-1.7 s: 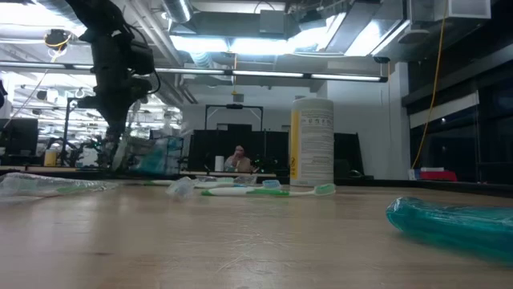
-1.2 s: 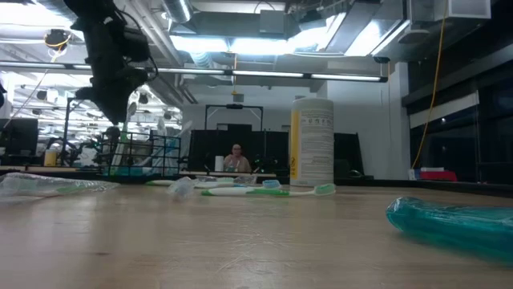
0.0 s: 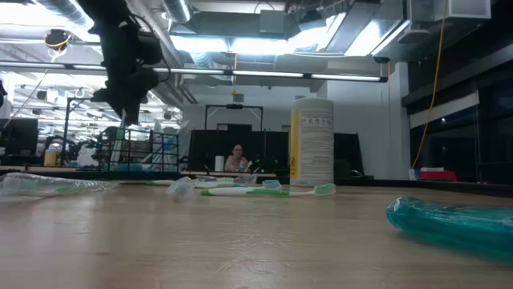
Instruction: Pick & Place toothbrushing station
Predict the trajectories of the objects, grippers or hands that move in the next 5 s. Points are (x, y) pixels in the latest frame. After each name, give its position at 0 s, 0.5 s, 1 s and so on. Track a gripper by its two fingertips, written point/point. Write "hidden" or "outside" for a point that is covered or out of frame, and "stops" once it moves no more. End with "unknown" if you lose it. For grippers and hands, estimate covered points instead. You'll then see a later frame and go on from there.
robot's left gripper: (130, 126)/(135, 124) (131, 110)/(138, 110) (141, 115)/(145, 115) (145, 121)/(150, 120) (147, 123)/(151, 121) (138, 131)/(143, 130) (133, 142)/(139, 141) (136, 145)/(138, 144) (129, 144)/(129, 144) (130, 139)/(131, 139) (131, 140)/(131, 140)

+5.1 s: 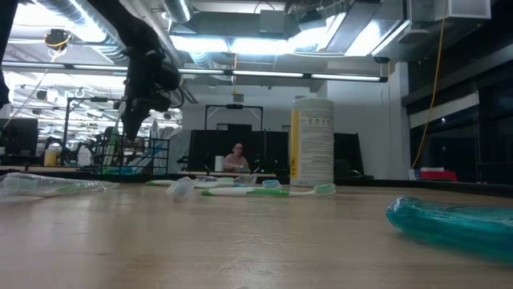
robot's left gripper: (130, 140)/(131, 140) (133, 144)/(133, 144) (131, 144)/(132, 144) (131, 143)/(132, 144) (132, 131)/(138, 132) (151, 76)/(160, 70) (152, 15)/(158, 1) (159, 8)/outside outside outside (151, 44)/(158, 44)

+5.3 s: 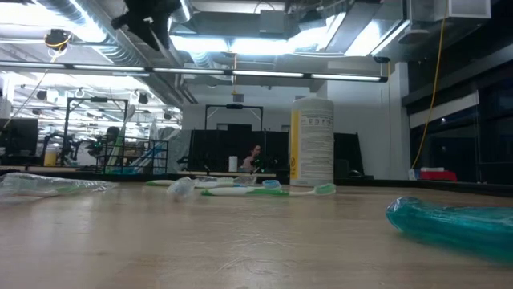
robot's left gripper: (161, 51)/(169, 49) (165, 91)/(172, 91) (173, 115)/(180, 114) (178, 122)/(184, 123) (173, 128)/(179, 129) (179, 130)/(180, 130) (176, 129)/(176, 129) (181, 123)/(184, 123) (177, 125)/(184, 125) (176, 129)/(182, 130) (175, 130)/(181, 129)

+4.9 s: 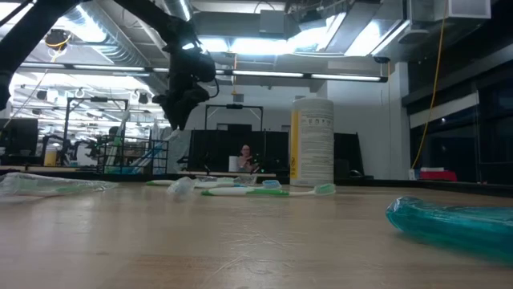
blue and white toothbrush: (154, 151) (153, 151) (153, 151) (152, 151) (152, 151) (152, 151) (152, 151) (152, 152) (153, 148) (157, 142) (160, 134)
robot's left gripper: (175, 130)/(181, 129) (176, 129)/(178, 129) (177, 128)/(180, 127) (187, 101)/(194, 100) (181, 127)/(190, 127) (176, 128)/(185, 128) (173, 135)/(182, 136) (172, 137)/(179, 138) (176, 141)/(178, 142) (180, 125)/(182, 125) (164, 112)/(167, 112)

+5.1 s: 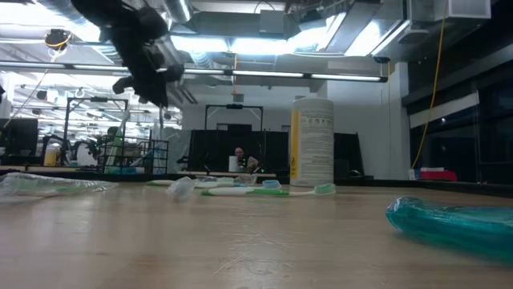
blue and white toothbrush: (161, 132) (160, 139) stops
blue and white toothbrush: (154, 151) (154, 151) (154, 151) (154, 151) (154, 151) (154, 151) (154, 151) (154, 151) (154, 151) (156, 146) (160, 136)
robot's left gripper: (164, 108)/(167, 107) (160, 112)/(163, 112) (165, 125)/(167, 124) (167, 104)/(178, 102) (168, 112)/(177, 112) (182, 120)/(187, 122) (178, 126)/(182, 129) (174, 130)/(179, 131) (173, 137)/(176, 138) (175, 138)/(175, 138) (182, 119)/(182, 120)

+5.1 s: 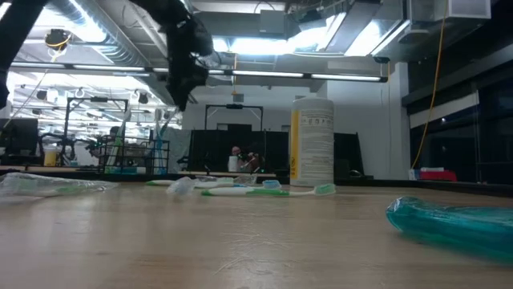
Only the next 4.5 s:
blue and white toothbrush: (161, 133) (164, 117) (158, 111) (151, 106) (153, 112) (153, 126) (155, 137) stops
robot's left gripper: (181, 110)/(182, 111) (179, 90)/(179, 90) (165, 89)/(166, 89) (155, 77)/(157, 77) (158, 77)/(159, 77) (159, 91)/(160, 91) (155, 112)/(157, 111) (156, 105)/(165, 103) (173, 66)/(180, 59) (211, 91)/(211, 86)

